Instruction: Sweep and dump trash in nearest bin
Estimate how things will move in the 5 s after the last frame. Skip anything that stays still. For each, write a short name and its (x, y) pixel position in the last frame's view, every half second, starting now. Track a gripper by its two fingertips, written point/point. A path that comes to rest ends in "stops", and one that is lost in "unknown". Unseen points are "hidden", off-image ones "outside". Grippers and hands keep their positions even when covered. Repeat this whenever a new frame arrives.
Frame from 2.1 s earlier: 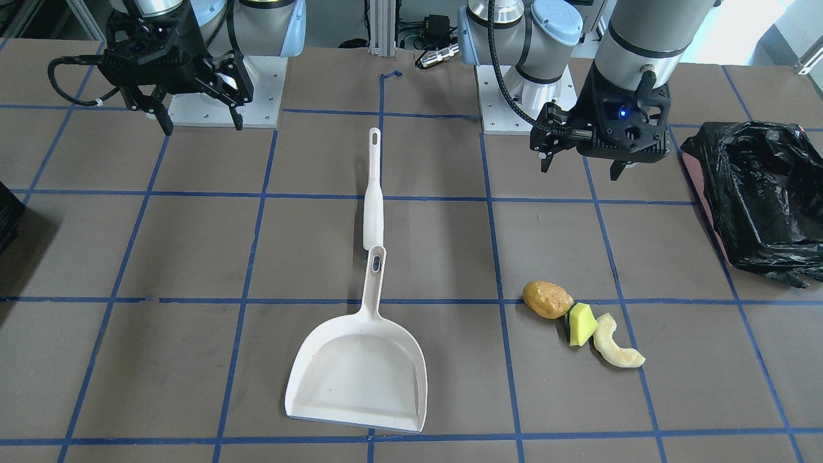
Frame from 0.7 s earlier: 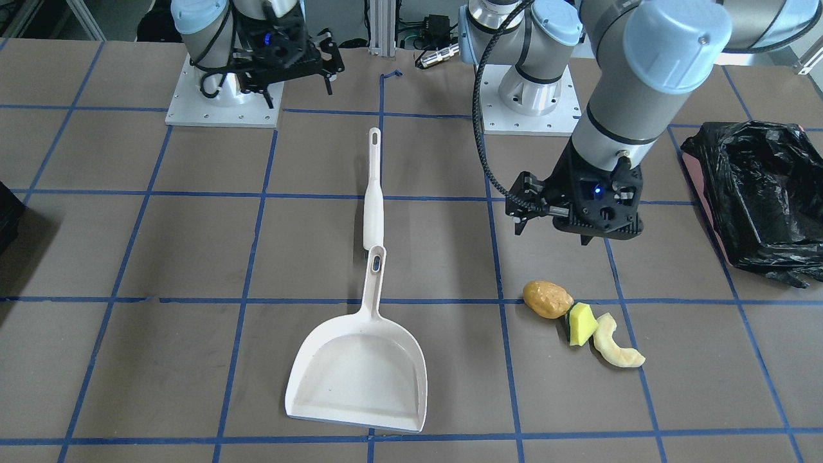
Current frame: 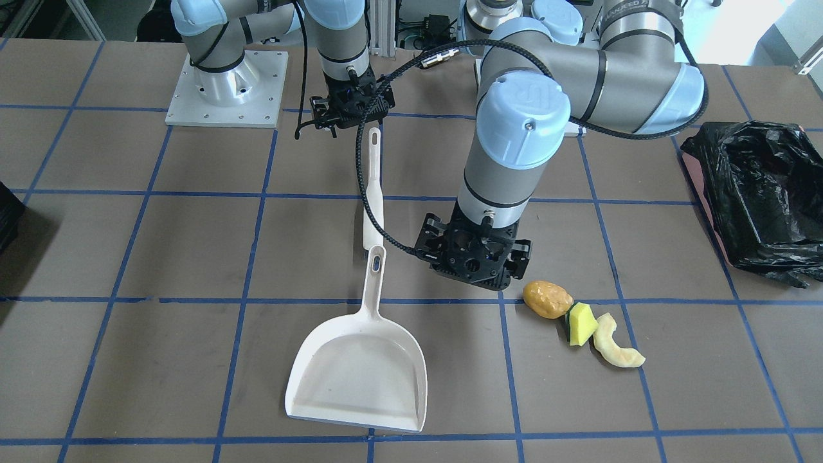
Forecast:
white dustpan: (359, 363) (359, 363) (359, 363) (359, 363) (358, 362) (358, 361) (350, 362) (343, 363) (385, 376) (477, 401) (634, 395)
white hand brush: (373, 198) (373, 198) (373, 198) hidden hidden hidden hidden hidden hidden (377, 206) (398, 227)
robot's left gripper: (491, 279)/(435, 263) (443, 286)/(390, 269) (408, 294)/(359, 279) (400, 281)/(354, 265) (397, 276)/(359, 263) (390, 275)/(362, 267) (381, 272)/(363, 267) (380, 272)/(364, 267) (398, 283)/(380, 278) (528, 323)/(508, 314) (692, 319)/(672, 307)
robot's right gripper: (377, 123)/(335, 135) (389, 137)/(352, 147) (389, 141)/(355, 148) (390, 143)/(359, 147) (384, 145)/(366, 147) (381, 145)/(369, 146) (381, 143)/(369, 142) (379, 145)/(367, 143) (381, 146)/(368, 144) (386, 148)/(373, 147) (411, 167)/(398, 166)

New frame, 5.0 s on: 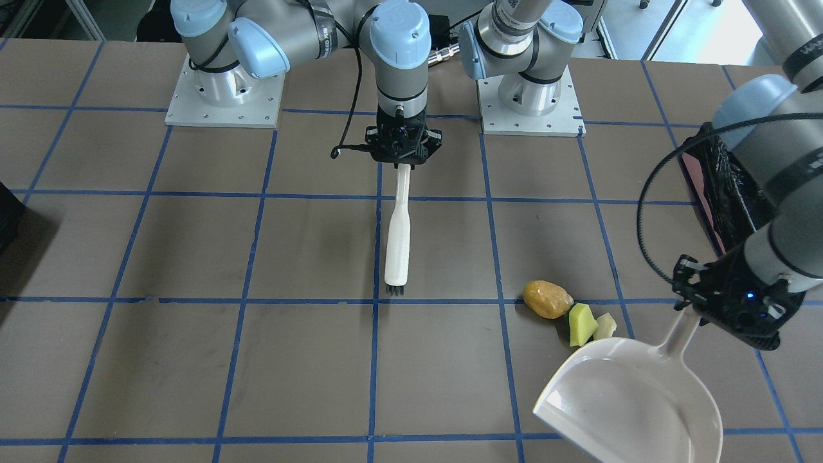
white dustpan: (637, 395) (663, 375) (689, 356) (708, 339) (699, 331) stops
white hand brush: (399, 228) (425, 247) (450, 266) (477, 280) (507, 274) (523, 272) (527, 274) (553, 286) (580, 294) (603, 295) (625, 293)
brown potato: (547, 300) (547, 300) (547, 300) (547, 300) (547, 300) (548, 300) (550, 301) (582, 308) (612, 308) (634, 300) (652, 294)
yellow-green sponge piece: (580, 324) (580, 324) (580, 324) (580, 324) (580, 324) (580, 325) (581, 325) (591, 332) (611, 336) (639, 336) (665, 333)
pale curved peel slice: (615, 345) (615, 345) (615, 345) (615, 345) (615, 345) (615, 345) (615, 345) (622, 350) (639, 354) (666, 354) (685, 352)
robot's left gripper: (693, 319)/(673, 306) (781, 306)/(765, 290) (812, 312)/(799, 295) (803, 324)/(795, 307) (794, 329)/(788, 311) stops
robot's right gripper: (412, 167)/(398, 166) (446, 207)/(432, 205) (489, 227)/(476, 223) (529, 220)/(516, 214) (560, 228)/(547, 222) (560, 218)/(548, 211) (560, 224)/(549, 218) (579, 232)/(566, 228) (587, 228)/(574, 227) (587, 227)/(574, 229) (592, 227)/(579, 232)

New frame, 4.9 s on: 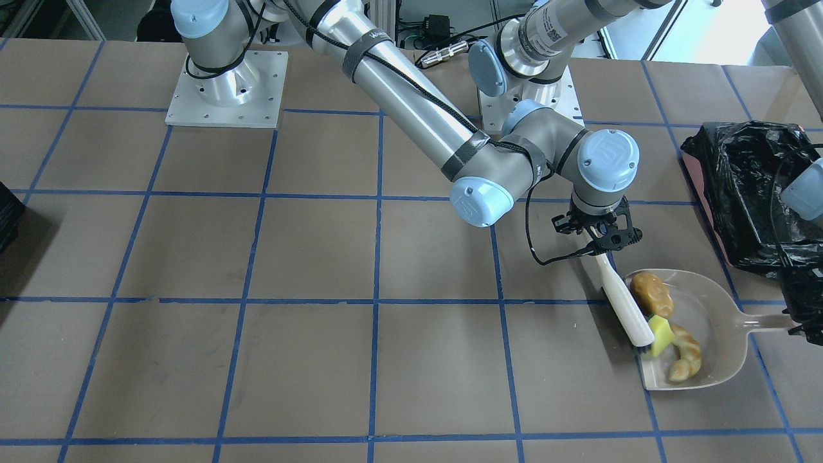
white dustpan: (694, 328) (693, 328) (691, 328) (691, 327) (693, 325) (712, 305) (736, 280) (778, 221) (801, 185) (804, 171) (807, 157)
white hand brush: (620, 296) (640, 287) (660, 278) (655, 288) (630, 298) (511, 260) (408, 225) (388, 209) (379, 202) stops
brown potato: (651, 293) (657, 295) (663, 297) (666, 294) (669, 289) (683, 269) (704, 243) (756, 189) (782, 157) (783, 149) (784, 140)
yellow-green sponge piece: (660, 336) (680, 324) (701, 313) (699, 312) (694, 312) (712, 290) (736, 263) (789, 205) (816, 170) (818, 161) (819, 152)
pale curved peel slice: (685, 354) (683, 346) (680, 339) (682, 337) (687, 335) (703, 316) (725, 292) (778, 233) (806, 198) (809, 189) (811, 179)
robot's left gripper: (789, 332)/(783, 314) (789, 332)/(783, 314) (784, 331)/(779, 313) (782, 330)/(777, 313) (784, 330)/(779, 313) (804, 317)/(797, 299) outside outside outside outside outside
robot's right gripper: (590, 227)/(577, 231) (594, 225)/(583, 233) (591, 226)/(582, 235) (591, 229)/(581, 237) (586, 229)/(572, 232) (497, 207)/(483, 206) (412, 157)/(398, 157) (386, 145)/(373, 145) (383, 147)/(371, 147) stops

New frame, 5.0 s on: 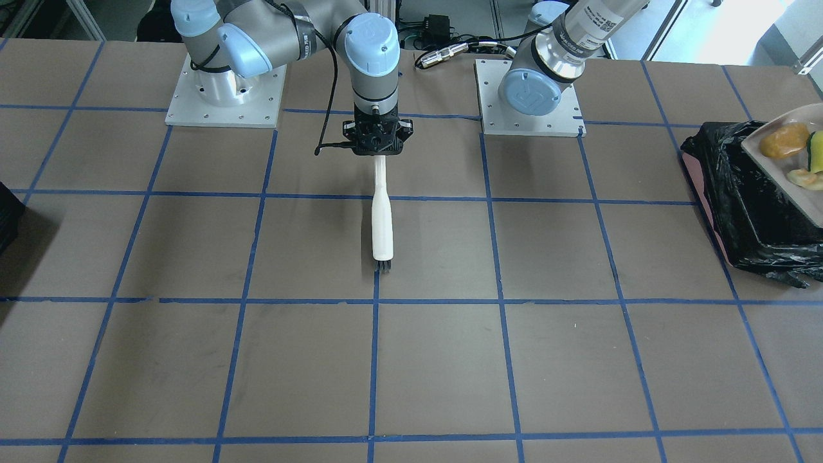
white dustpan: (808, 157) (809, 142) (810, 130) (810, 161) (799, 206) (772, 271) (731, 330) (625, 354) (520, 377) (457, 381) (416, 374)
brown potato: (784, 140) (785, 186) (786, 228) (787, 218) (788, 210) stops
yellow-green sponge piece: (819, 152) (786, 184) (755, 215) stops
pale curved peel slice: (811, 179) hidden hidden hidden (773, 230) stops
robot's left gripper: outside outside outside outside outside outside (801, 223)/(775, 214) (676, 247)/(653, 241) (542, 267)/(521, 263) (455, 288)/(435, 283) (423, 286)/(404, 282)
robot's right gripper: (385, 153)/(373, 153) (384, 155)/(372, 155) (387, 156)/(366, 157) (401, 157)/(362, 159) (413, 134)/(365, 136) (367, 110)/(319, 114) (274, 102)/(211, 105) (231, 106)/(164, 108) (222, 128)/(153, 130) stops

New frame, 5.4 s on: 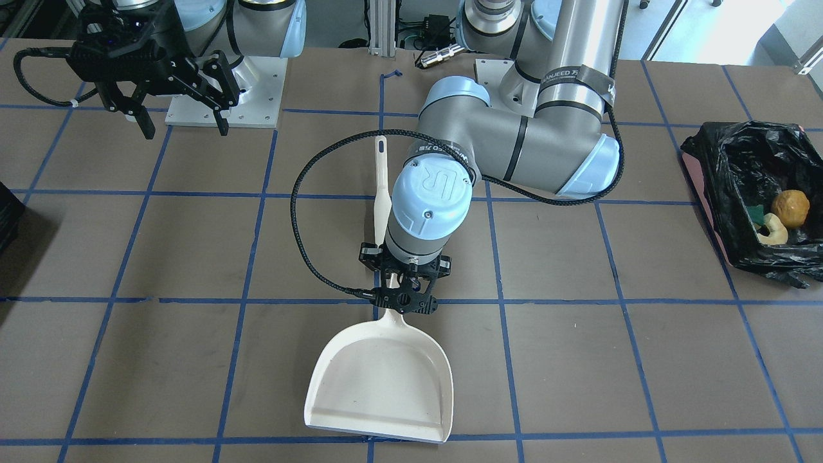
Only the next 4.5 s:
robot's left gripper: (407, 275)/(389, 272) (404, 278)/(386, 274) (401, 282)/(383, 279) (390, 274)/(372, 272) (402, 264)/(354, 260) (469, 266)/(414, 262) (571, 240)/(512, 238) (636, 195)/(575, 191) (630, 184)/(570, 179) (624, 180)/(564, 175)

